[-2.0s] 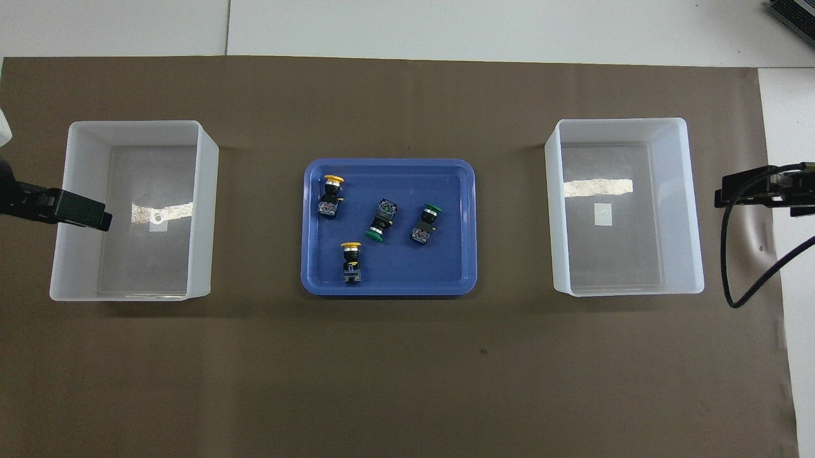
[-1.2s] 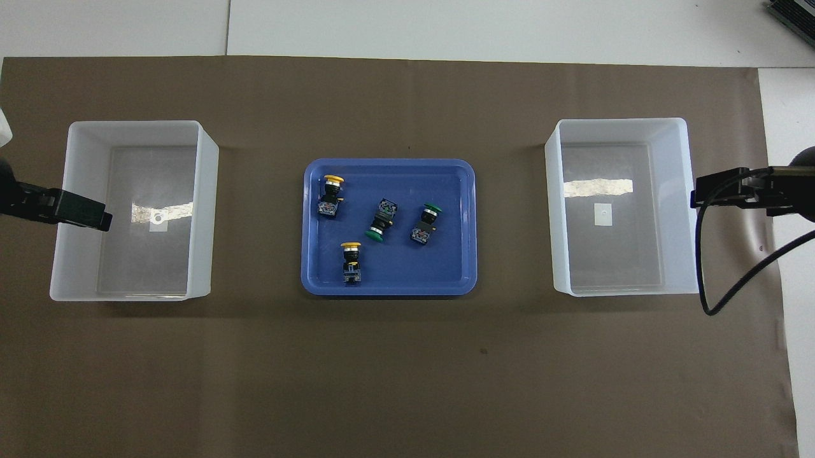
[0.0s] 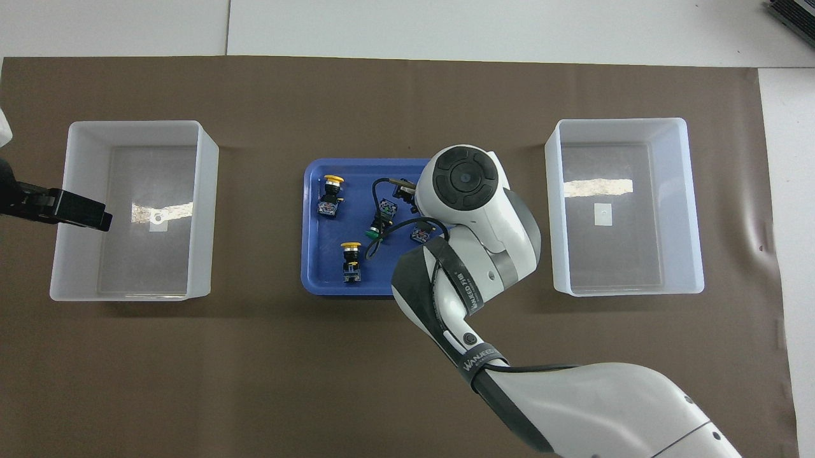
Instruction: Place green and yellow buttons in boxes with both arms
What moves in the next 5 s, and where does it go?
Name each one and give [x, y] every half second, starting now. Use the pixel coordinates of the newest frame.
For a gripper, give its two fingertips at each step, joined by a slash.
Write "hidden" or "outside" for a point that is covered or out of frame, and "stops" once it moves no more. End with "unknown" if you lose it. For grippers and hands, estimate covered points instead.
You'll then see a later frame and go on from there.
green push button: [427, 224] hidden hidden hidden [540, 169] [619, 172] [619, 191] [616, 203] [616, 205] hidden [616, 205]
robot's right gripper: [453, 217]/[410, 201] [452, 233]/[409, 219] [449, 234]/[411, 222] [443, 229]/[425, 223] [540, 189]/[517, 182] [646, 179]/[624, 177] [626, 198]/[607, 197] [641, 205]/[614, 203] [647, 190]/[598, 188] [588, 172]/[534, 164] [486, 186]/[438, 168]

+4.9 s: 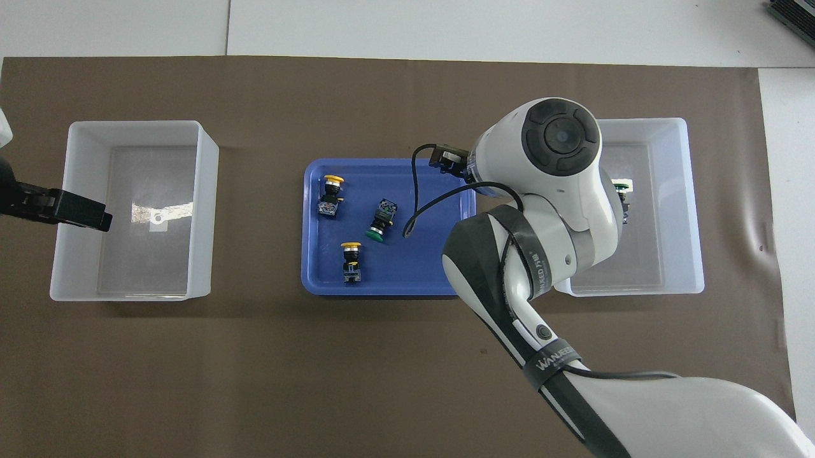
green push button: [381, 220] [381, 220] [381, 220] hidden hidden [514, 170] [585, 191] [593, 216] stops
yellow push button: [352, 262] [352, 262] [352, 262] [352, 262] [352, 262] [352, 262] [352, 262] hidden hidden [230, 194] [136, 187]
robot's left gripper: [102, 221]/[34, 213] [114, 228]/[48, 219] [203, 223]/[141, 216] [257, 222]/[200, 216] [284, 226]/[230, 220] [314, 229]/[263, 225] [356, 247]/[309, 245] [366, 265]/[330, 264] [352, 244]/[336, 245] [242, 186]/[224, 191] [132, 186]/[114, 188]
robot's right gripper: [497, 185]/[449, 168] [419, 210]/[376, 191] [401, 216]/[360, 199] [396, 221]/[370, 213] [412, 204]/[393, 198] [534, 166]/[512, 160] [596, 188]/[575, 187] [601, 213]/[581, 212] [613, 215]/[590, 214] [631, 207]/[585, 206] [688, 199]/[632, 192]

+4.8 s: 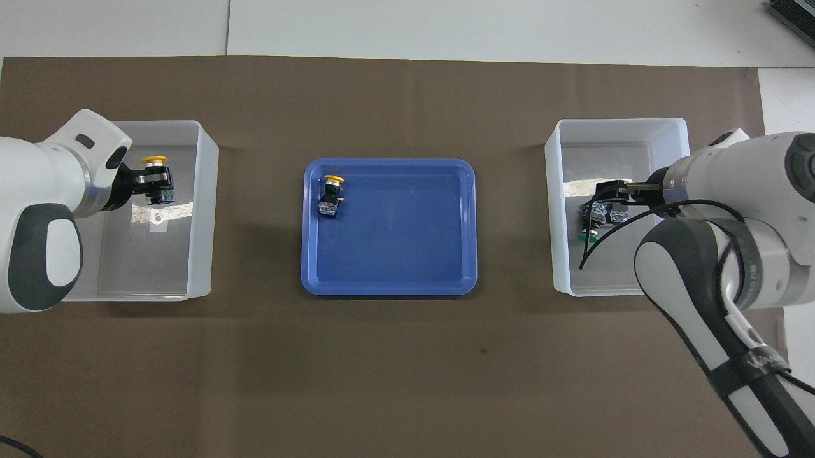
yellow push button: [158, 179] [111, 197] [139, 208] [140, 209] hidden hidden hidden [140, 209] [140, 209] hidden hidden
yellow push button: [331, 196] [331, 196] [331, 196] [331, 196] [331, 196] [331, 196] hidden hidden hidden hidden [179, 159]
robot's left gripper: [165, 181]/[147, 184] [119, 199]/[102, 200] [146, 208]/[121, 209] [144, 189]/[93, 188] [234, 179]/[180, 177] [314, 178]/[273, 181] [345, 174]/[308, 179] [357, 197]/[321, 200] [347, 203]/[329, 205] [291, 171]/[270, 175] [187, 161]/[165, 165]
robot's right gripper: [655, 201]/[604, 196] [738, 203]/[674, 193] outside/[749, 209] outside/[741, 222] outside/[741, 225] [803, 236]/[728, 227] [800, 239]/[725, 229] [801, 238]/[726, 231] [802, 238]/[728, 232] [807, 238]/[732, 232] [809, 239]/[733, 233]

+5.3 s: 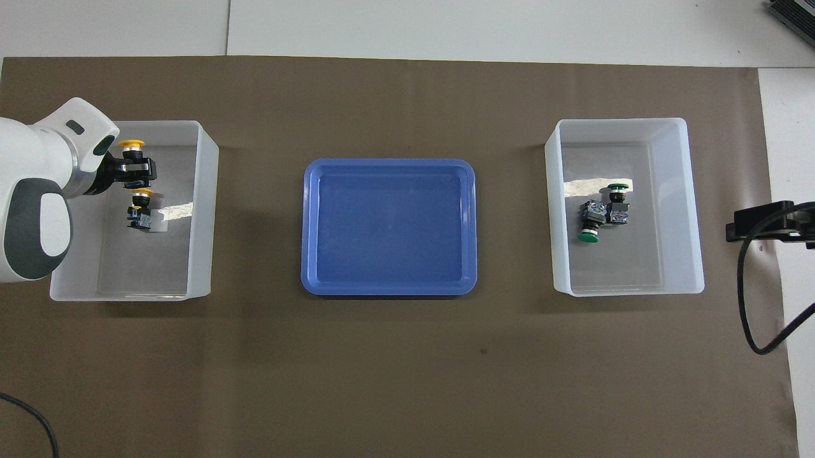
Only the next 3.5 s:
yellow push button: [134, 164] [158, 202] [168, 215] stops
robot's left gripper: [148, 171]/[126, 174] [170, 211]/[150, 211] [181, 214]/[142, 214] [154, 197]/[99, 196] [118, 199]/[50, 194] [100, 207]/[26, 201] [98, 210]/[23, 202] [96, 213]/[22, 206]

